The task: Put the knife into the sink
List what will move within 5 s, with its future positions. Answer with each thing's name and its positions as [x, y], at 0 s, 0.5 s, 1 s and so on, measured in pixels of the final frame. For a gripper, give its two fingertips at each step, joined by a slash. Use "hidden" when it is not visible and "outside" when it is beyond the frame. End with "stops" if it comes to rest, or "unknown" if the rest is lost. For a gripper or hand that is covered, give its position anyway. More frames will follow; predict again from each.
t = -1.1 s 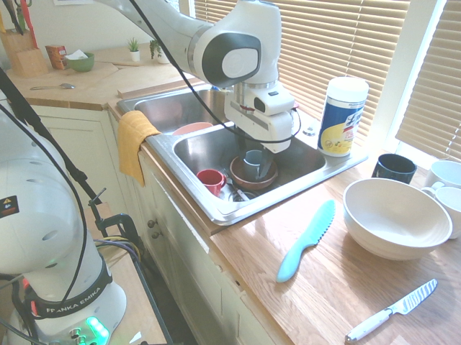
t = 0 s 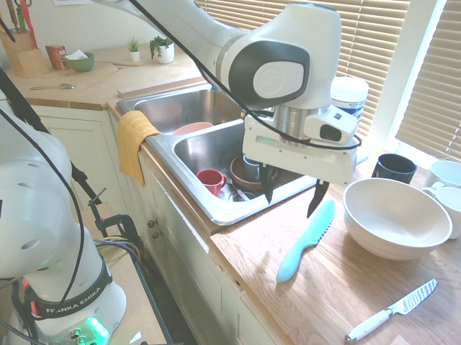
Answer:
light blue plastic knife: [308, 239] [308, 239] [308, 239] [306, 239] [301, 240] [301, 230] [303, 216] [298, 198] [277, 173] [256, 147] [257, 169]
gripper: [309, 213]/[271, 202] [317, 243]/[278, 229] [320, 250]/[282, 235] [317, 251]/[280, 235] [309, 248]/[286, 238] [302, 244]/[295, 241] [303, 230]/[296, 227] [307, 202]/[300, 200] [286, 158]/[280, 156] [245, 147]/[242, 145] [244, 172]/[241, 170]

